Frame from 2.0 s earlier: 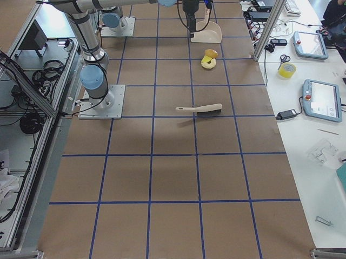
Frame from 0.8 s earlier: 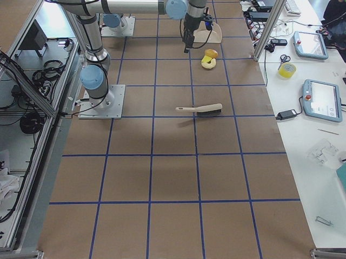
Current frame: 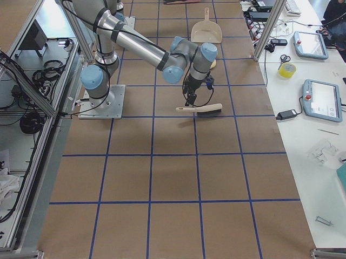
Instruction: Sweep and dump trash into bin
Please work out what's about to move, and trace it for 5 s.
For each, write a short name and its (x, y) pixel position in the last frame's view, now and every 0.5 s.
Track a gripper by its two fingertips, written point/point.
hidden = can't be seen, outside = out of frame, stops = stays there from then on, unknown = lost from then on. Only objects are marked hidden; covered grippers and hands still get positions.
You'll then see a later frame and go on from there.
beige hand brush with black bristles: (202, 110) (202, 109) (202, 109) (203, 108) (206, 100) (209, 91) (212, 82) (211, 77) (211, 73) (210, 69) (209, 64)
robot's left gripper: outside/(190, 1) (208, 7)/(197, 8) (212, 9)/(201, 10) (211, 13)/(201, 14) (211, 15)/(200, 15) (210, 16)/(200, 16) (209, 18)/(200, 18) (207, 18)/(202, 18) stops
robot's right gripper: (184, 94)/(186, 105) (178, 105)/(181, 116) (178, 106)/(180, 115) (180, 109)/(180, 112) (185, 101)/(186, 105) (190, 85)/(190, 89) (189, 76)/(189, 78) (190, 70)/(190, 71) (189, 66)/(189, 67) (187, 62)/(186, 63) (187, 58)/(186, 59)

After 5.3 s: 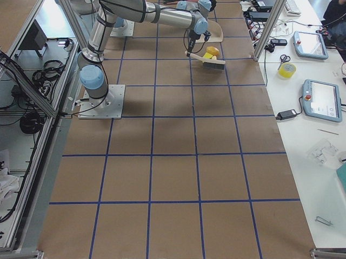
beige hand brush with black bristles: (208, 62) (210, 56) (209, 52) (207, 48) (206, 44) (204, 39) (204, 35) (202, 33) (200, 32) (200, 52) (200, 73)
beige dustpan: (208, 29) (208, 29) (208, 29) (208, 29) (208, 29) (208, 29) (208, 29) (208, 28) (207, 28) (204, 20) (202, 11)
orange-brown bread roll: (212, 51) (214, 47) (216, 44) (217, 40) (219, 37) (219, 35) (217, 32) (217, 31) (217, 30) (214, 22) (211, 13)
yellow sponge piece: (208, 56) (210, 52) (210, 48) (210, 43) (210, 39) (209, 35) (205, 31) (205, 30) (205, 29) (202, 21) (200, 12)
pale yellow curved peel: (210, 60) (210, 56) (210, 51) (210, 47) (210, 44) hidden hidden hidden (204, 33) (202, 25) (199, 16)
robot's left gripper: (206, 18)/(203, 18) (207, 17)/(203, 17) (206, 17)/(203, 17) (206, 17)/(202, 17) (206, 17)/(202, 17) (206, 17)/(202, 17) (206, 17)/(202, 17) (206, 17)/(202, 17) (206, 17)/(202, 17) (206, 16)/(202, 16) (205, 8)/(201, 8)
robot's right gripper: (188, 55)/(188, 57) (191, 50)/(190, 52) (189, 47)/(189, 49) (188, 46)/(189, 48) (187, 42)/(187, 44) (185, 38)/(186, 40) (185, 33)/(185, 35) (181, 28)/(182, 30) (179, 27)/(179, 29) (173, 30)/(172, 32) (167, 55)/(166, 58)

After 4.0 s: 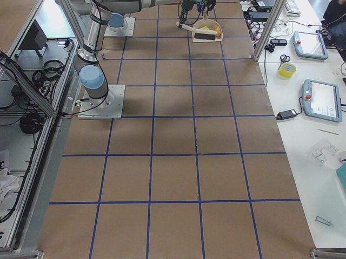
beige hand brush with black bristles: (200, 32) (200, 53) (200, 75) (202, 93) (207, 101) (211, 107) (211, 108) (211, 109) (211, 109) (210, 109) (208, 110)
beige dustpan: (207, 28) (204, 19) (201, 10) (199, 3) hidden hidden hidden hidden hidden hidden hidden
orange-brown bread roll: (217, 30) (214, 21) (211, 12) (209, 5) hidden hidden hidden hidden hidden hidden hidden
yellow sponge piece: (205, 29) (202, 20) (199, 11) (197, 4) hidden hidden hidden hidden hidden hidden hidden
pale yellow curved peel: (204, 33) (201, 24) (199, 15) (196, 8) hidden hidden hidden hidden hidden hidden hidden
robot's left gripper: (206, 17)/(202, 17) (206, 15)/(202, 15) (204, 6)/(200, 7) outside outside outside stops
robot's right gripper: (180, 27)/(180, 29) (171, 31)/(170, 33) (168, 58)/(167, 61) (179, 92)/(179, 95) (186, 102)/(186, 106) (188, 106)/(188, 110) (188, 106)/(188, 109) (188, 105)/(189, 109) (188, 105)/(189, 109) (188, 106)/(188, 109) (188, 102)/(189, 111)

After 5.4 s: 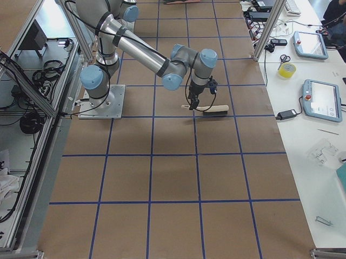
robot's right gripper: (189, 100)/(190, 110) (193, 75)/(195, 87) (194, 43)/(196, 55) (189, 27)/(191, 37) (190, 26)/(191, 36) (193, 25)/(195, 35) (191, 30)/(193, 40) (191, 36)/(192, 47) stops

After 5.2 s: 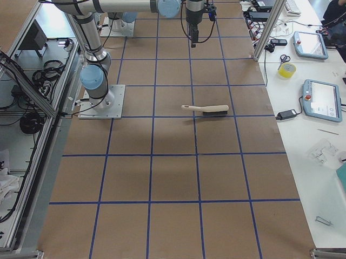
beige dustpan: hidden hidden hidden hidden hidden hidden hidden hidden (204, 20) (205, 25) (207, 29)
robot's left gripper: outside outside outside outside outside outside outside outside (205, 8)/(201, 8) (208, 14)/(204, 14) (208, 16)/(204, 16)

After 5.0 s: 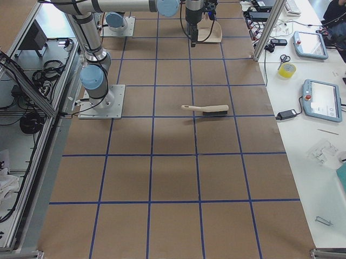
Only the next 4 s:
robot's left gripper: (208, 16)/(204, 16) (209, 18)/(205, 18) (209, 19)/(204, 19) (212, 16)/(204, 16) (209, 7)/(201, 9) outside outside outside outside

